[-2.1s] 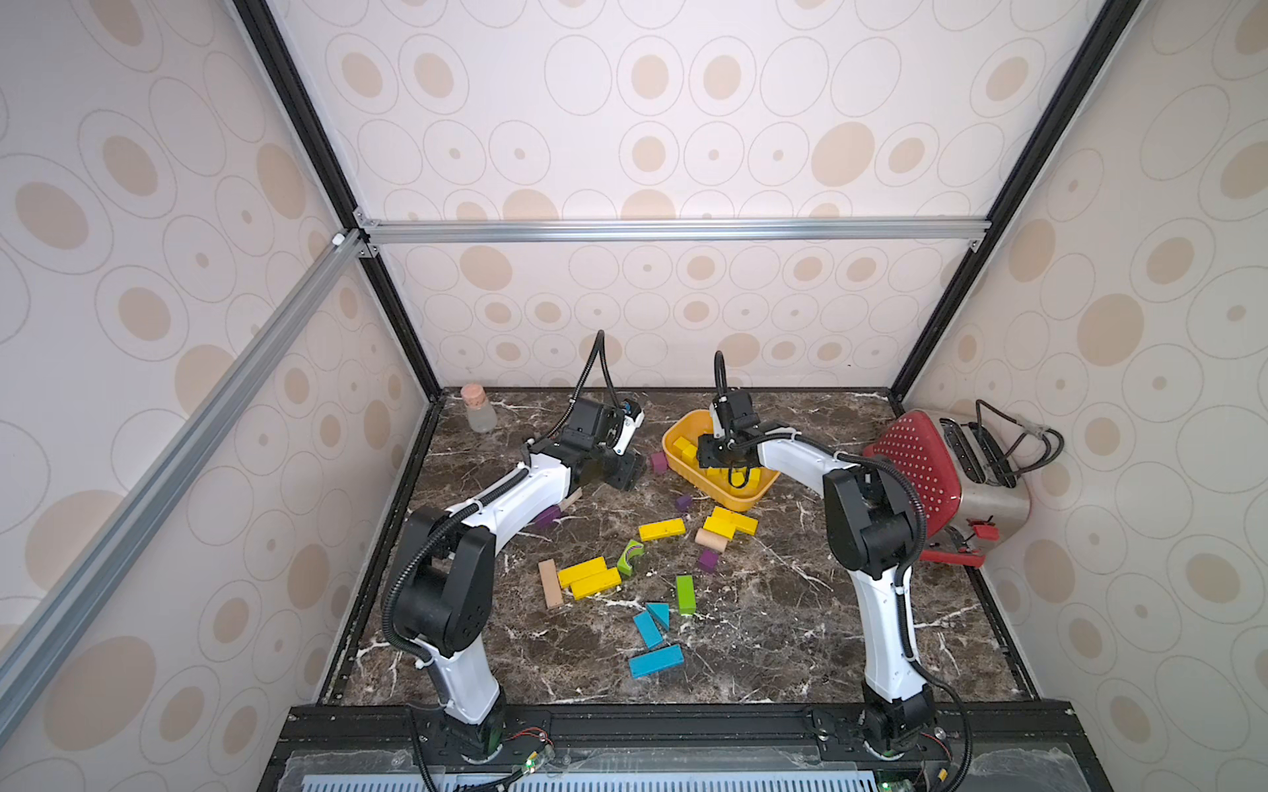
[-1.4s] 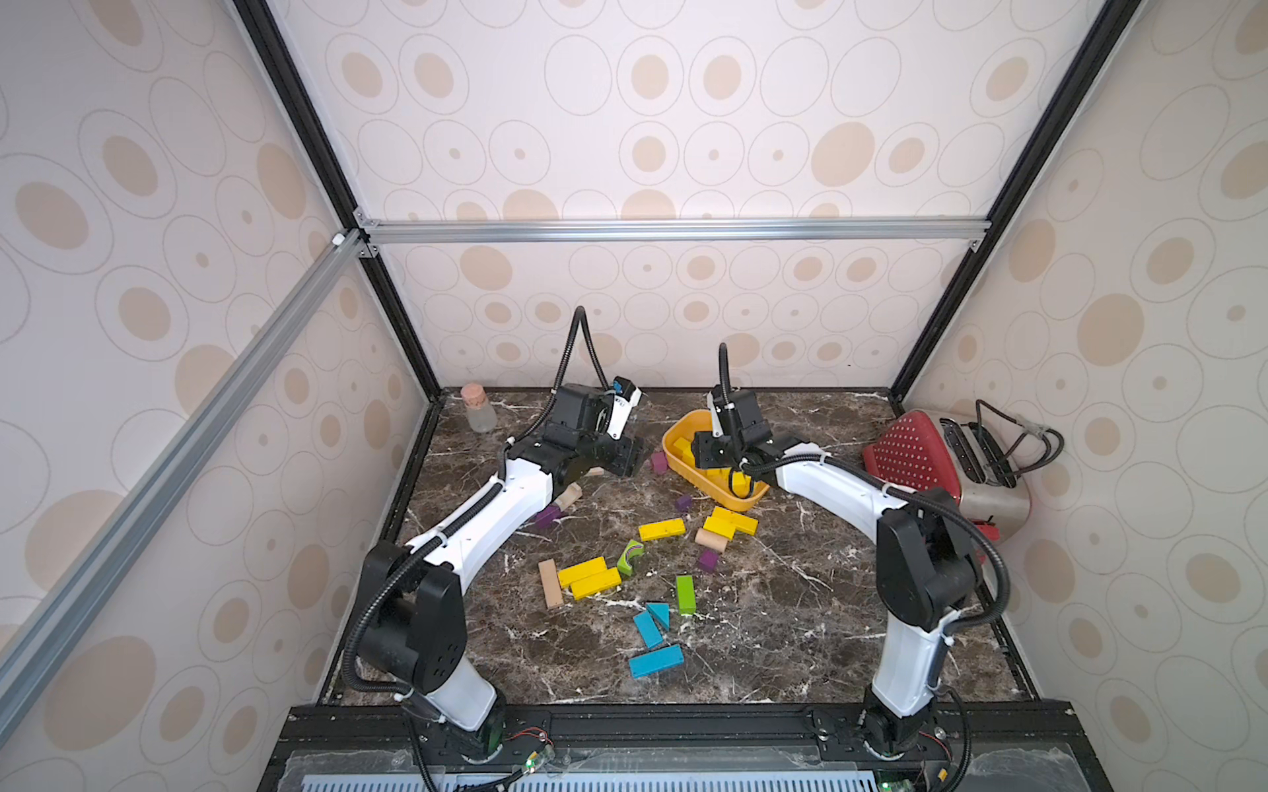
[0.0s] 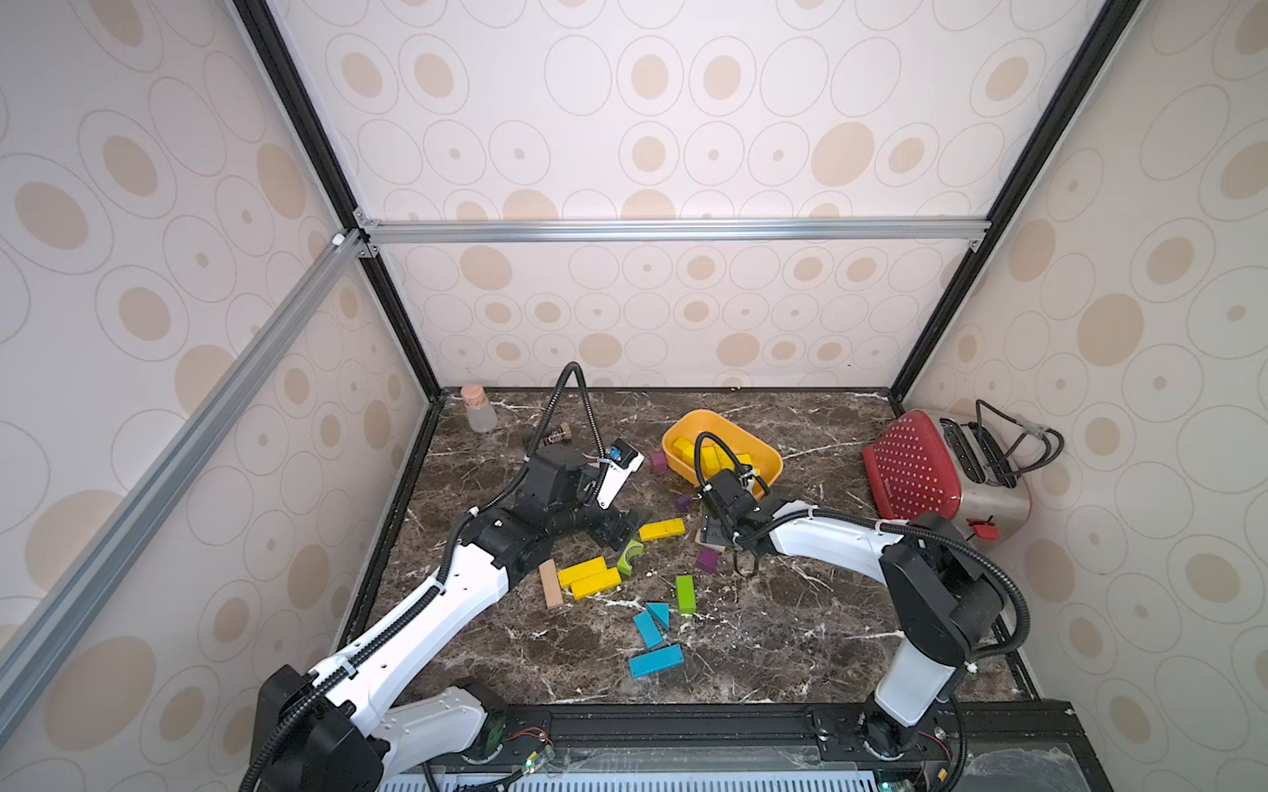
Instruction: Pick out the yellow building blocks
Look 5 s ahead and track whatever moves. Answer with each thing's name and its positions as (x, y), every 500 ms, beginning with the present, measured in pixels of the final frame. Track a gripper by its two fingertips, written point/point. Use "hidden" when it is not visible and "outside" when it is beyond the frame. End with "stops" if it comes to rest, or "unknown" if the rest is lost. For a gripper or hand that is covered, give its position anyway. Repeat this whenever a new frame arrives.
right gripper: (707, 537)/(723, 519) (704, 535)/(722, 517) (704, 534)/(720, 518) (705, 532)/(718, 518) (705, 529)/(715, 517) (702, 530)/(712, 518) (689, 531)/(699, 519) (696, 505)/(706, 493) (703, 479)/(713, 467) (706, 463)/(717, 451) (703, 463)/(717, 449)

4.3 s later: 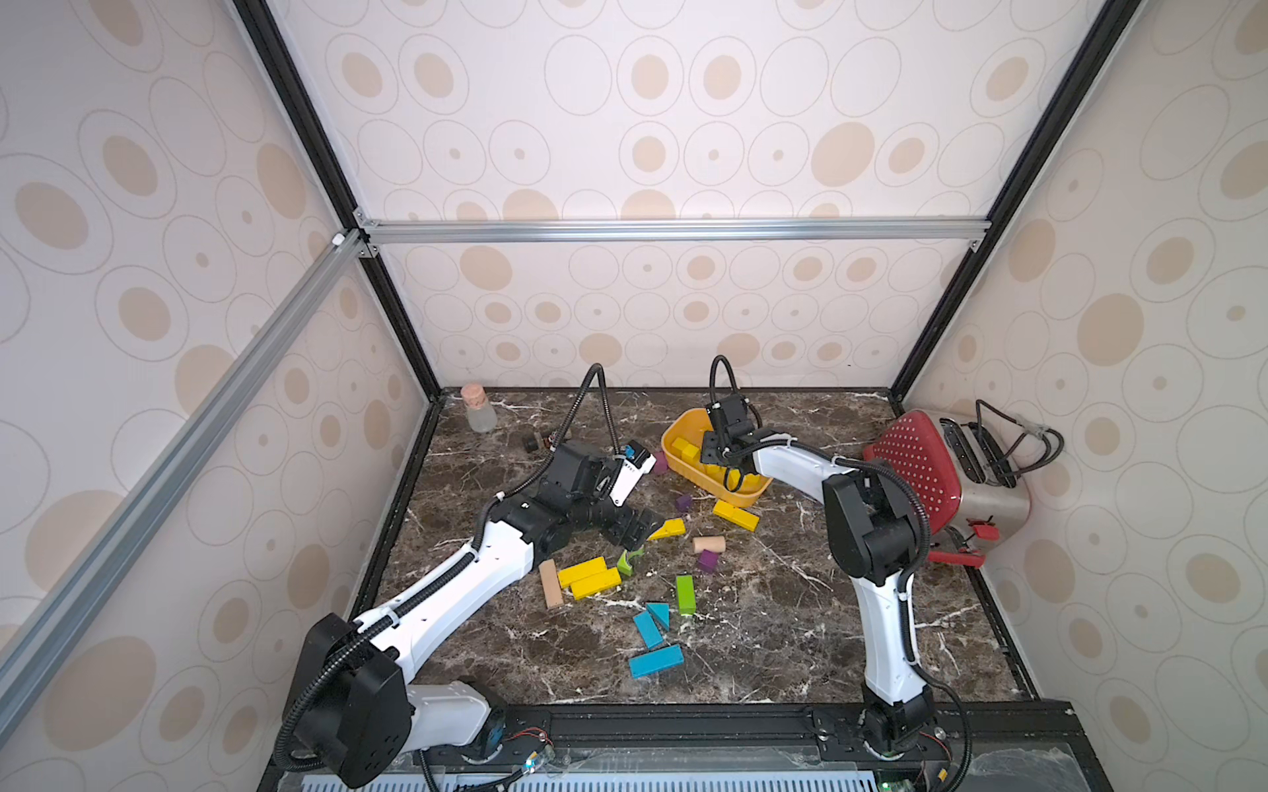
left gripper: (632, 533)/(650, 544) (630, 531)/(648, 543) (628, 529)/(646, 541) (620, 530)/(638, 542) (610, 546)/(628, 557) (605, 558)/(623, 568) (617, 546)/(635, 557) (622, 537)/(640, 549) (618, 535)/(636, 546) stops
right gripper: (707, 463)/(717, 451) (704, 463)/(717, 449) (701, 463)/(717, 447) (702, 480)/(717, 465) (693, 526)/(707, 509) (701, 541)/(714, 522) (718, 536)/(732, 514) (727, 532)/(741, 508) (723, 530)/(737, 507) stops

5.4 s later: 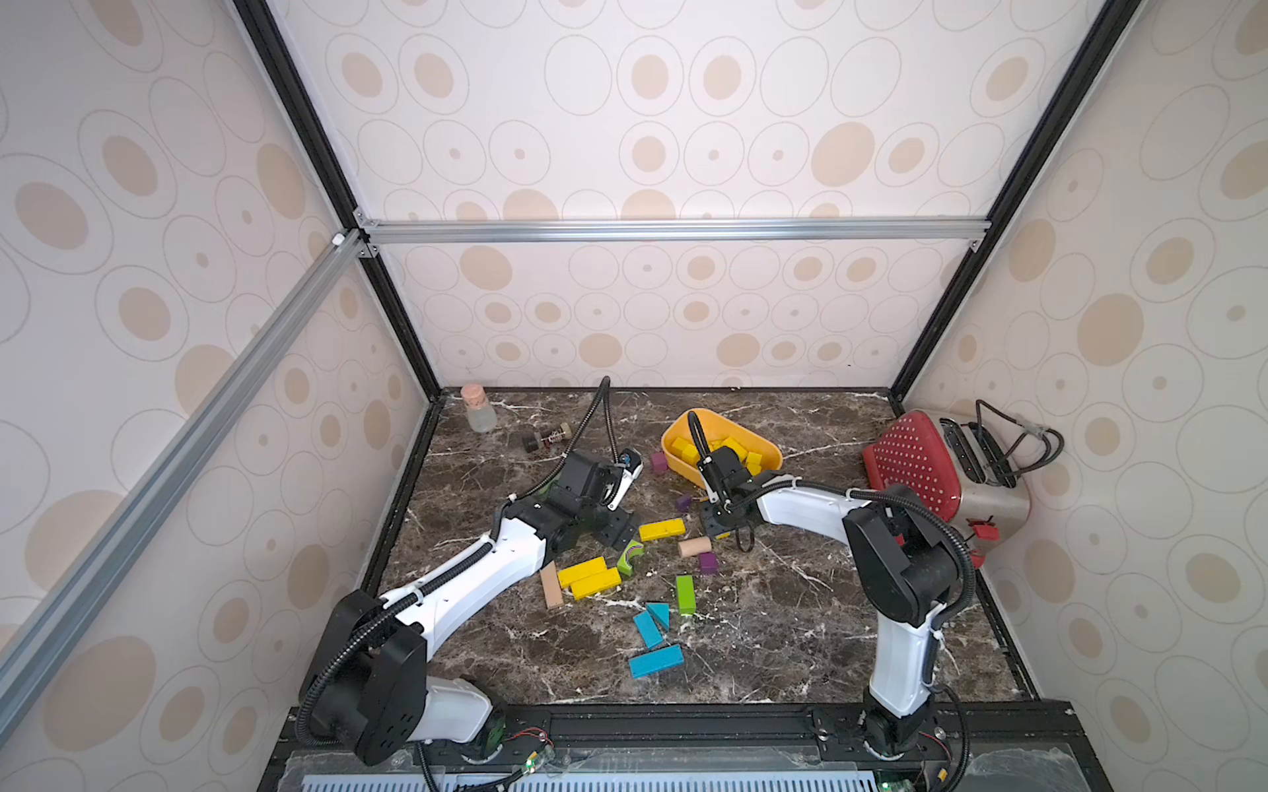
left gripper: (614, 533)/(632, 544) (615, 533)/(633, 544) (616, 533)/(634, 544) (622, 531)/(640, 543) (627, 531)/(645, 543) (633, 520)/(651, 531) (655, 487)/(672, 499) (647, 471)/(664, 480) (636, 471)/(654, 479) (631, 482)/(649, 491) (627, 498)/(645, 508)
right gripper: (713, 523)/(723, 509) (709, 514)/(720, 501) (705, 505)/(717, 493) (707, 503)/(719, 492) (707, 503)/(719, 491) (701, 485)/(713, 474) (710, 462)/(724, 453) (715, 456)/(730, 448) (713, 455)/(731, 445) (705, 472)/(724, 459) (695, 499)/(712, 486)

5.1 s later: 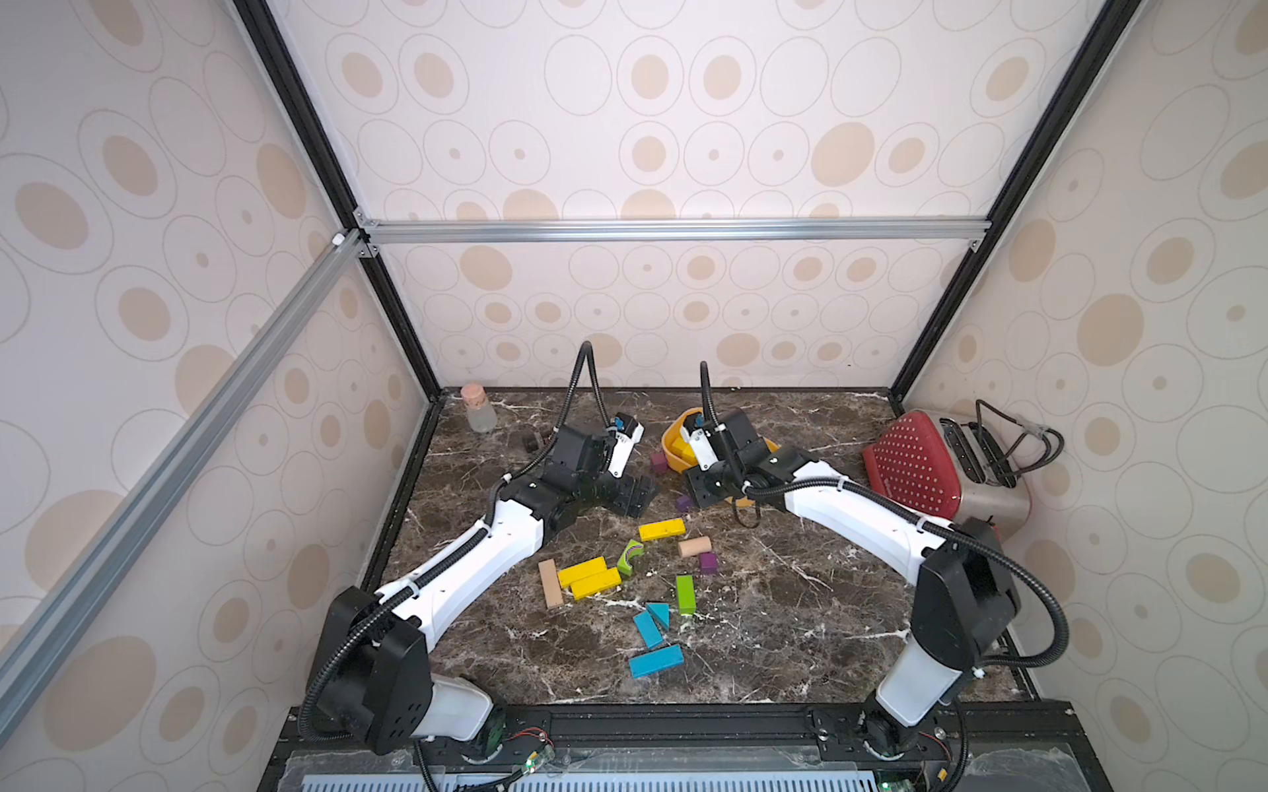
long yellow block: (662, 529) (662, 529) (662, 529) (662, 529) (662, 529) (662, 529) (662, 528) (662, 525) (660, 517) (666, 488) (685, 457)
left gripper: (626, 501)/(644, 511) (626, 517)/(644, 527) (632, 507)/(650, 517) (639, 514)/(659, 526) (645, 519)/(664, 534) (648, 520)/(666, 541) (651, 519)/(666, 539) (653, 519)/(666, 535) (652, 512)/(664, 527) (660, 484)/(672, 498) (678, 453)/(691, 467)
right gripper: (693, 505)/(709, 491) (693, 509)/(709, 495) (701, 523)/(717, 509) (711, 530)/(727, 516) (718, 535)/(734, 521) (715, 537)/(731, 523) (714, 537)/(730, 523) (712, 538)/(728, 524) (713, 539)/(729, 525) (713, 529)/(729, 515) (725, 523)/(741, 509)

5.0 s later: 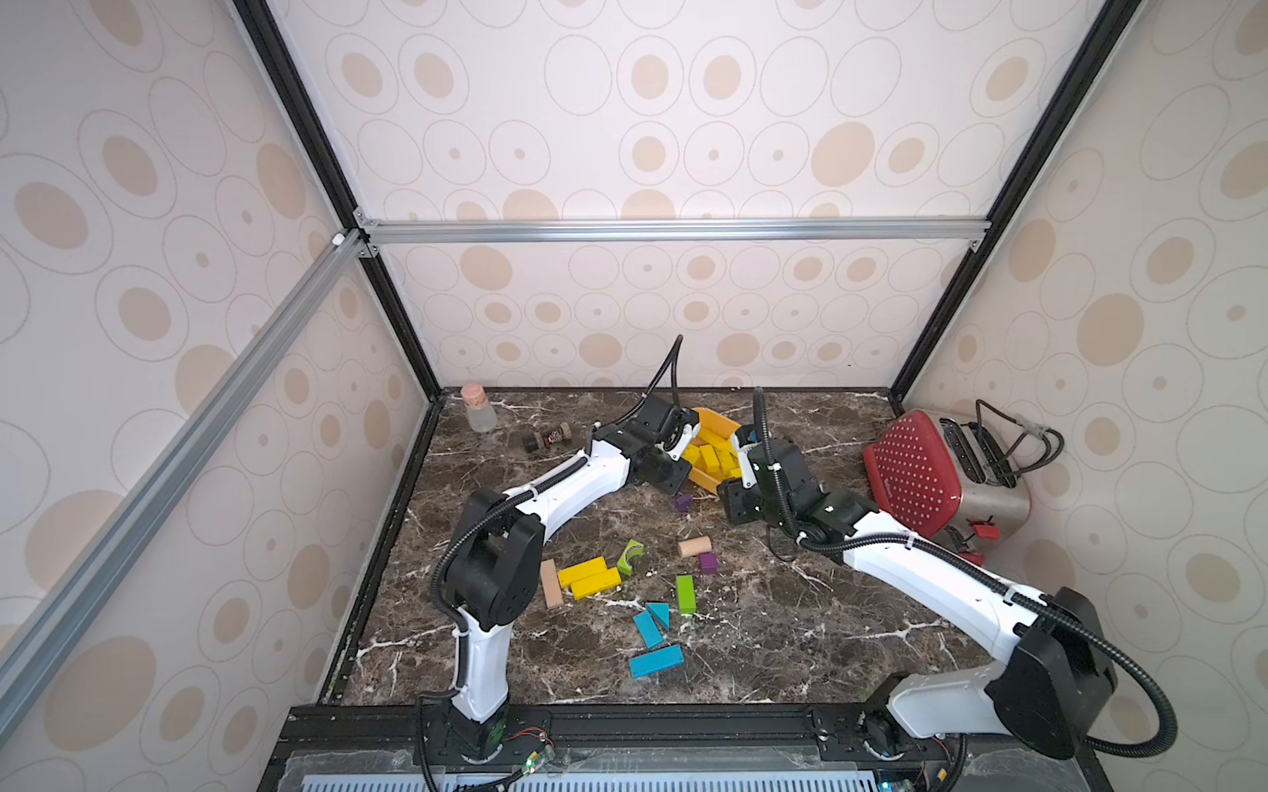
long yellow block: (685, 457) hidden hidden hidden (711, 455) hidden (711, 455) stops
left gripper: (678, 453)/(691, 467) (701, 447)/(713, 459) (703, 453)/(715, 463) (700, 450)/(720, 466) (698, 443)/(718, 457) (641, 466)/(660, 475) (563, 529)/(585, 533) (534, 568)/(557, 569) (535, 585)/(558, 583) stops
right gripper: (725, 523)/(741, 509) (747, 533)/(763, 519) (763, 543)/(779, 529) (767, 544)/(783, 530) (755, 542)/(771, 527) (705, 541)/(719, 523) (633, 569)/(642, 550) (602, 588)/(608, 567) (602, 591)/(604, 568) (601, 597)/(599, 573) (598, 596)/(594, 574)

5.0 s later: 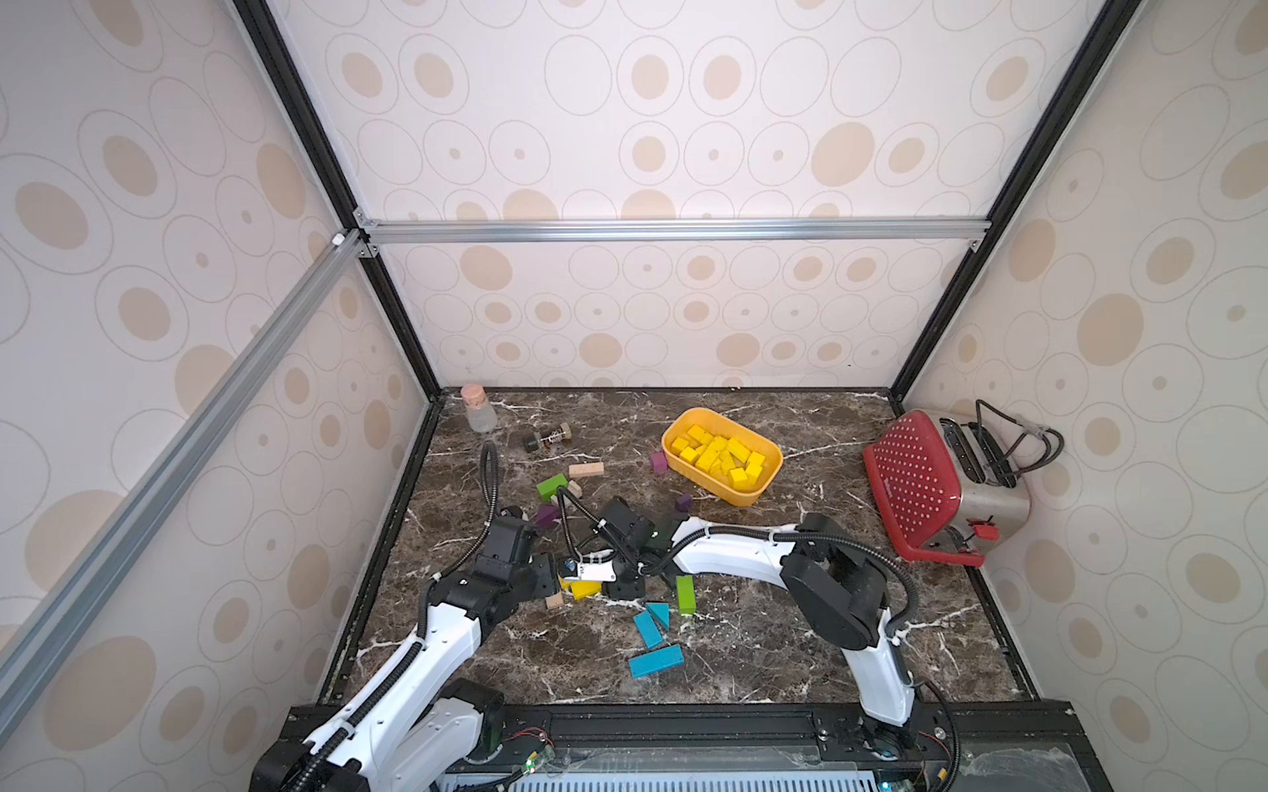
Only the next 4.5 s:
long yellow block: (596, 584) (595, 588) (593, 598) (594, 605) (594, 605) (605, 571) (625, 541) (651, 508) (676, 484) (711, 463)
left gripper: (535, 590)/(559, 588) (535, 590)/(559, 588) (534, 590)/(557, 588) (533, 586)/(557, 584) (533, 579)/(557, 577) (538, 554)/(560, 554) (547, 540)/(569, 542) (565, 526)/(587, 529) (586, 511)/(607, 515) (608, 497)/(630, 503)
right gripper: (598, 596)/(594, 574) (597, 598)/(594, 578) (596, 606)/(594, 588) (598, 613)/(596, 596) (598, 613)/(598, 595) (605, 581)/(610, 563) (624, 550)/(633, 534) (649, 518)/(660, 503) (674, 494)/(686, 480) (709, 473)/(721, 461)

